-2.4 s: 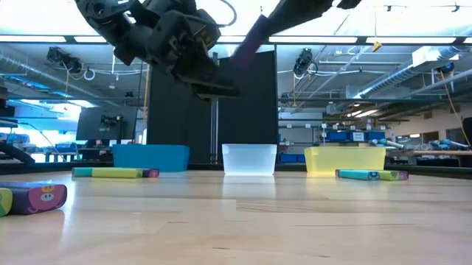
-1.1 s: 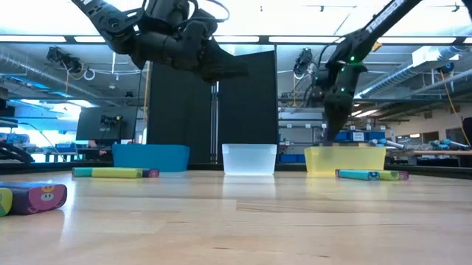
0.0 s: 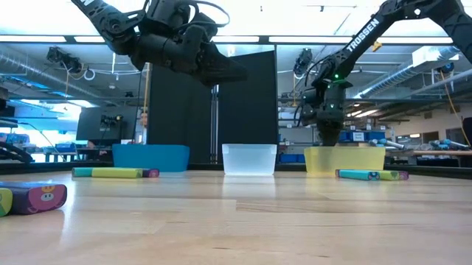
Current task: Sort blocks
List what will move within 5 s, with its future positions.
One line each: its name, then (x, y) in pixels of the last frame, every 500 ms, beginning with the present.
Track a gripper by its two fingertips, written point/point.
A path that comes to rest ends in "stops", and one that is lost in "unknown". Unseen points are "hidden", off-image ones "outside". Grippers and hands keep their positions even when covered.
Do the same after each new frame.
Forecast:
purple block: (325, 161) (324, 166) (323, 170) stops
robot's left gripper: (246, 77)/(245, 72) (245, 79)/(245, 74) (247, 73)/(246, 68) (236, 61)/(235, 61) (233, 66)/(233, 66) (233, 68)/(233, 68) (232, 78)/(231, 78) stops
robot's right gripper: (324, 155)/(324, 157) (321, 156)/(321, 157) (321, 152)/(321, 152) (300, 120)/(300, 120) (325, 108)/(324, 109) (463, 91)/(454, 97) outside outside outside outside outside

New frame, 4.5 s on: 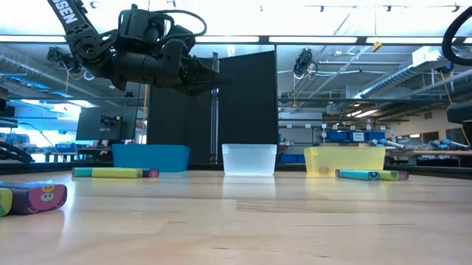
teal block: hidden hidden hidden (309, 99) (274, 115) (261, 133) hidden hidden hidden hidden hidden
robot's left gripper: (231, 81)/(231, 81) (232, 78)/(232, 78) (226, 65)/(226, 65) (221, 53)/(221, 52) (219, 49)/(219, 49) (219, 50)/(219, 49) (219, 52)/(219, 52) (219, 52)/(219, 52) (219, 53)/(219, 52) (219, 57)/(219, 57) (220, 62)/(220, 62)
robot's right gripper: outside outside outside/(457, 120) (302, 96)/(298, 98) (272, 118)/(271, 117) (263, 138)/(262, 138) (253, 154)/(253, 154) (249, 156)/(250, 155) (248, 157)/(249, 156) (251, 158)/(253, 157) (253, 148)/(253, 147)

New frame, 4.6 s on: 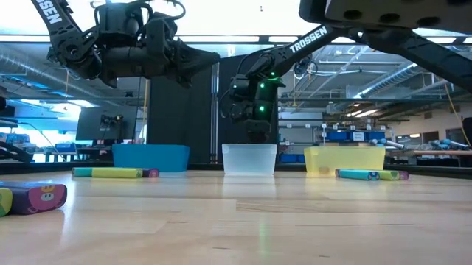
robot's left gripper: (219, 58)/(219, 58) (219, 64)/(219, 64) (215, 69)/(215, 69) (213, 64)/(213, 64) (209, 52)/(209, 52) (198, 58)/(198, 57) (164, 103)/(164, 103) (147, 123)/(146, 120) (121, 144)/(115, 140) (120, 163)/(111, 163) (117, 174)/(108, 174)
robot's right gripper: (252, 158)/(253, 157) (254, 141)/(253, 140) (232, 129)/(232, 129) (208, 141)/(208, 141) (234, 121)/(234, 121) (254, 101)/(254, 101) (252, 99)/(253, 99) (246, 88)/(246, 88) stops

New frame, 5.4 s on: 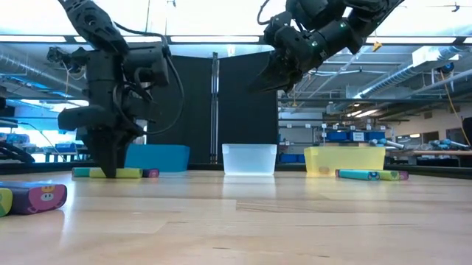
yellow block: (116, 173) (133, 141) (155, 125) hidden hidden hidden hidden hidden hidden hidden hidden
robot's left gripper: (117, 177)/(110, 178) (136, 140)/(132, 140) (158, 119)/(162, 118) (147, 154)/(152, 153) (141, 158)/(150, 159) (144, 151)/(154, 152) (172, 128)/(177, 127) (194, 105)/(197, 103) (200, 100)/(202, 98) (200, 99)/(203, 98) (198, 105)/(201, 104)
robot's right gripper: (248, 90)/(248, 90) (249, 91)/(249, 91) (249, 88)/(249, 88) (249, 88)/(249, 88) (250, 90)/(250, 90) (252, 93)/(252, 93) (257, 100)/(257, 100) (258, 100)/(258, 100) (308, 108)/(308, 108) (324, 119)/(324, 118) (324, 121)/(324, 121)

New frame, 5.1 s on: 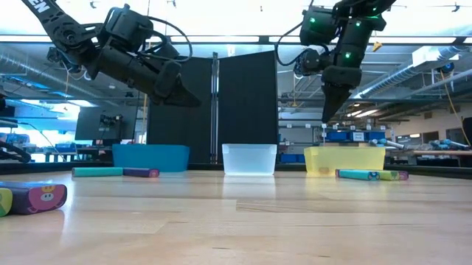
purple block: (355, 174) (355, 174) (355, 174) (355, 174) (355, 174) (354, 174) (345, 166) (337, 158) (318, 132) (332, 134) hidden
robot's right gripper: (325, 122)/(325, 122) (340, 137)/(339, 138) (359, 154)/(357, 152) (364, 167)/(361, 165) (372, 175)/(369, 172) (367, 173)/(364, 172) (371, 183)/(368, 181) (351, 163)/(350, 164) (319, 125)/(321, 128) (326, 131)/(333, 133) (342, 151)/(350, 152)

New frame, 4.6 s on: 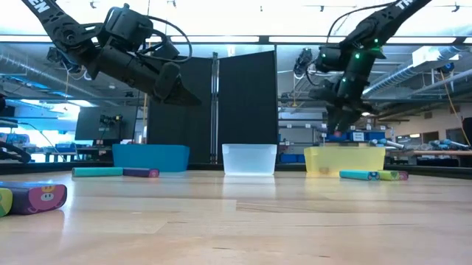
robot's left gripper: (199, 103)/(201, 103) (199, 102)/(202, 101) (200, 101)/(202, 100) (200, 102)/(202, 101) (200, 102)/(202, 101) (200, 102)/(202, 101) (201, 100)/(203, 99) (203, 101)/(203, 99) (182, 102)/(180, 100) (90, 106)/(89, 105) outside
robot's right gripper: (330, 134)/(337, 136) (343, 155)/(351, 155) (344, 157)/(351, 158) (344, 157)/(351, 158) (341, 156)/(349, 157) (341, 156)/(351, 157) (335, 133)/(336, 133) (319, 132)/(320, 133) (304, 126)/(304, 127) (298, 113)/(298, 114) (300, 108)/(300, 108)

